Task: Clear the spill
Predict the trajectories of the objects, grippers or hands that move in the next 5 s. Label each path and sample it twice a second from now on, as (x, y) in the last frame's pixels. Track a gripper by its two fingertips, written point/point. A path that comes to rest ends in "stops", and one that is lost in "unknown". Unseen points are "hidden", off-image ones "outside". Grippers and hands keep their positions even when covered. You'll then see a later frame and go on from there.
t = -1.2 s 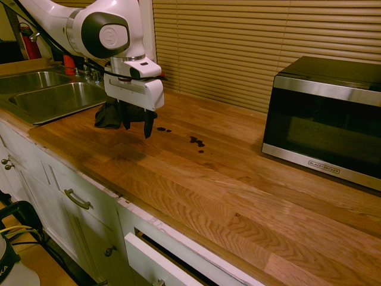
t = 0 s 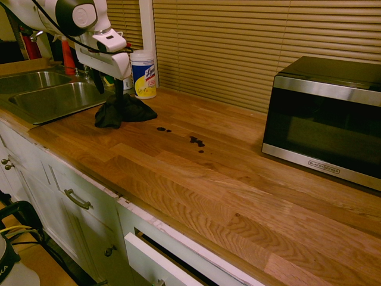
black cloth: (124, 111) (124, 111) (124, 111) (124, 111) (124, 112) (128, 113) (138, 117) (151, 123) (167, 132) (194, 146) (205, 149)
robot gripper: (102, 94)/(119, 100) (99, 94)/(115, 102) (105, 102)/(121, 109) (111, 109)/(124, 115) (114, 110)/(122, 113) (120, 110)/(126, 113) (131, 112)/(137, 115) (146, 118)/(153, 121) (162, 126)/(170, 129) (190, 139)/(199, 144) (198, 142)/(208, 146)

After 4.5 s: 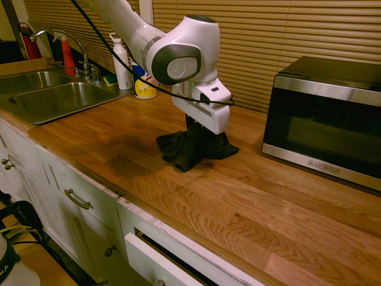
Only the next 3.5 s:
black cloth: (196, 147) (206, 149) (193, 141) (162, 127) (143, 120) (133, 116) (122, 112) (118, 110)
robot gripper: (192, 140)/(201, 145) (199, 142)/(208, 146) (184, 134)/(193, 138) (153, 121)/(160, 124) (133, 115)/(140, 118) (122, 112)/(129, 114) (111, 109)/(118, 111) (102, 105)/(114, 109)

